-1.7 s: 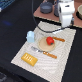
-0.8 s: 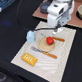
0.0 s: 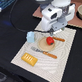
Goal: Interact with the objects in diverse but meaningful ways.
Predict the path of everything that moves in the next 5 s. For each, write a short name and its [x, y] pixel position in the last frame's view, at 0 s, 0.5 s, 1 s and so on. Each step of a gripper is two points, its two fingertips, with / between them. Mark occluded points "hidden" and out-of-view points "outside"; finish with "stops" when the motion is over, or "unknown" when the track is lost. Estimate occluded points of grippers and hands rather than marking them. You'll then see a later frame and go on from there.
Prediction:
red toy bell pepper: [50, 41] [50, 41] [50, 41] [50, 41] [50, 41] [50, 41] [53, 35] [54, 27] [50, 23] [45, 23] [43, 24]
robot gripper: [52, 36]/[63, 30] [49, 38]/[60, 33] [47, 40]/[58, 35] [45, 42]/[56, 37] [44, 44]/[55, 39] [45, 43]/[53, 40] [49, 38]/[56, 34] [50, 29]/[57, 25] [46, 26]/[52, 21] [42, 26]/[47, 22] [41, 26]/[46, 22]

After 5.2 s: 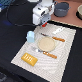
robot gripper: [41, 26]/[47, 22] [40, 28]/[48, 21] [40, 25]/[46, 18] [39, 22]/[45, 15] [38, 24]/[42, 16] [35, 27]/[38, 19] [32, 31]/[35, 22] [30, 36]/[33, 26] [30, 38]/[32, 29] [30, 40]/[33, 31] [30, 40]/[32, 33]

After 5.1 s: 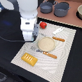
light blue toy milk carton: [31, 37] [29, 36] [23, 34] [21, 34] [20, 34] [20, 34] [20, 34] [20, 34] hidden hidden hidden
robot gripper: [30, 40]/[32, 34] [28, 39]/[30, 33] [22, 36]/[24, 30] [18, 37]/[23, 29] [17, 35]/[24, 27] [16, 34]/[26, 24] [17, 39]/[28, 29] [19, 47]/[30, 37] [20, 54]/[32, 44] [20, 59]/[32, 49] [20, 63]/[32, 53]

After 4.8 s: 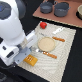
yellow toy bread loaf: [29, 59] [29, 59] [28, 61] [31, 60] [37, 57] [48, 48] hidden hidden hidden hidden hidden
robot gripper: [20, 61]/[32, 51] [22, 65]/[33, 55] [24, 64]/[32, 57] [27, 64]/[35, 57] [34, 61]/[41, 54] [45, 51]/[50, 44] [47, 49]/[52, 42] [48, 47]/[52, 40] [48, 46]/[52, 39] [49, 44]/[52, 37] [47, 45]/[51, 38]

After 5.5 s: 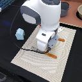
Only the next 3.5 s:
robot gripper: [46, 47]/[50, 40] [48, 46]/[52, 39] [49, 43]/[53, 36] [48, 44]/[51, 37] [46, 45]/[50, 39] [45, 47]/[49, 40] [44, 49]/[49, 40] [44, 50]/[50, 40]

